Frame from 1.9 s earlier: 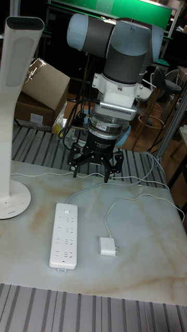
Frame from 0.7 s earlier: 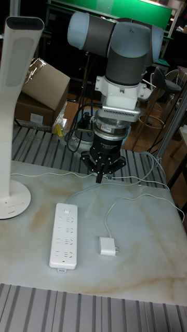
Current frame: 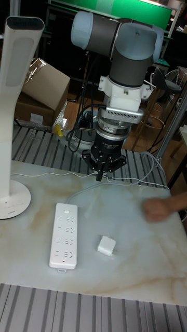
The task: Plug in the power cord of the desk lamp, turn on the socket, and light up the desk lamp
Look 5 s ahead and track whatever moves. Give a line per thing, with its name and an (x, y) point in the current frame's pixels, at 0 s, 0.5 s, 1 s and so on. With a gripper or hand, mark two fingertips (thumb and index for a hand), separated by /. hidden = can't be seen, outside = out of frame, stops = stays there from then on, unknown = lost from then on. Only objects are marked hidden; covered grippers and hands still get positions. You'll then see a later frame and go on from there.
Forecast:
white power adapter plug: (107, 246) (116, 243) (117, 241) (112, 231) (110, 228) (124, 272) (116, 216) hidden hidden (100, 201) (100, 201)
black two-finger gripper: (97, 180)/(100, 181) (97, 181)/(99, 182) (100, 184)/(102, 185) (100, 184)/(103, 185) (104, 183)/(106, 183) (111, 202)/(114, 202) (108, 223)/(110, 223) (101, 225)/(103, 225) (117, 231)/(119, 231) (125, 236)/(128, 236) (122, 240)/(124, 240)
human hand: (147, 220)/(144, 215) (167, 234)/(164, 231) (166, 232)/(163, 229) (142, 209)/(141, 206) (126, 212)/(117, 202) (145, 278)/(146, 272) (126, 207)/(123, 204) (123, 211)/(122, 207) (122, 210)/(120, 207) stops

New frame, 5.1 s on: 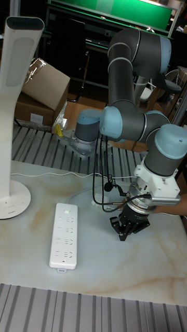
white power adapter plug: (100, 201) (101, 201) (104, 211) (105, 219) (103, 219) (100, 222) (101, 222) (103, 223) (105, 223) (108, 222) (109, 222)
black two-finger gripper: (121, 240)/(124, 241) (116, 230)/(118, 230) (113, 221)/(115, 222) (111, 216)/(113, 216) (113, 223)/(115, 223) (109, 225)/(122, 221) (107, 223)/(121, 220) (105, 220)/(120, 219) (103, 219)/(119, 217) (106, 219)/(122, 218) (105, 220)/(122, 219)
human hand: (122, 209)/(120, 206) (122, 209)/(120, 206) (123, 212)/(120, 211) (122, 213)/(118, 213) (112, 205)/(106, 202) (108, 204)/(103, 201) (109, 206)/(104, 202) (110, 207)/(106, 203) (110, 209)/(108, 204) (113, 208)/(109, 203) (114, 208)/(109, 203)

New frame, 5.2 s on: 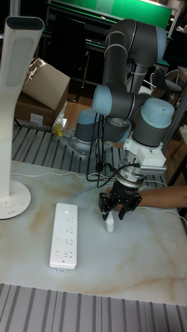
white power adapter plug: (110, 222) (110, 222) (111, 222) (112, 221) (113, 222) (112, 222) (112, 222) (110, 218) (108, 214) (102, 214) (92, 220)
black two-finger gripper: (105, 220)/(121, 219) (105, 220)/(120, 219) (105, 221)/(119, 220) (105, 221)/(117, 220) (107, 222)/(119, 221) (107, 223)/(117, 221) (107, 223)/(116, 222) (105, 219)/(114, 218) (103, 215)/(112, 214) (98, 215)/(107, 215) (86, 221)/(96, 221)
human hand: (114, 208)/(109, 203) (113, 208)/(109, 204) (113, 209)/(108, 204) (113, 209)/(108, 204) (114, 209)/(108, 204) (114, 209)/(108, 203) (113, 208)/(108, 203) (124, 205)/(120, 202) (135, 202)/(132, 202) (142, 200)/(139, 201) (142, 201)/(140, 200)

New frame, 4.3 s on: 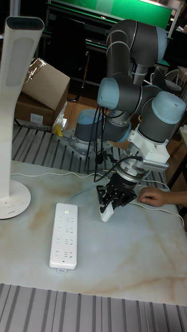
white power adapter plug: (107, 212) (96, 218) (85, 224) (77, 227) (72, 227) (67, 227) (65, 228) (64, 229) stops
black two-finger gripper: (102, 212)/(111, 212) (91, 218)/(100, 218) (80, 224)/(90, 224) (71, 228)/(81, 228) (65, 229)/(76, 229) (60, 229)/(71, 230) (59, 230)/(70, 231) (58, 231)/(69, 232) stops

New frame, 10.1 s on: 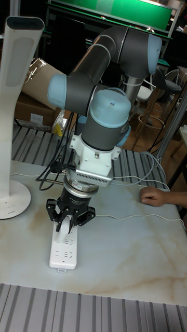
white power adapter plug: (64, 229) (63, 230) (62, 230) (62, 231) (61, 231) stops
black two-finger gripper: (58, 231)/(69, 233) (57, 232)/(68, 234) (56, 233)/(68, 234) (56, 233)/(67, 235) (55, 234)/(67, 235) (55, 234)/(66, 235) (55, 235)/(66, 236) (54, 235)/(66, 236) (55, 230)/(67, 231) (55, 224)/(69, 225) (56, 219)/(70, 220)

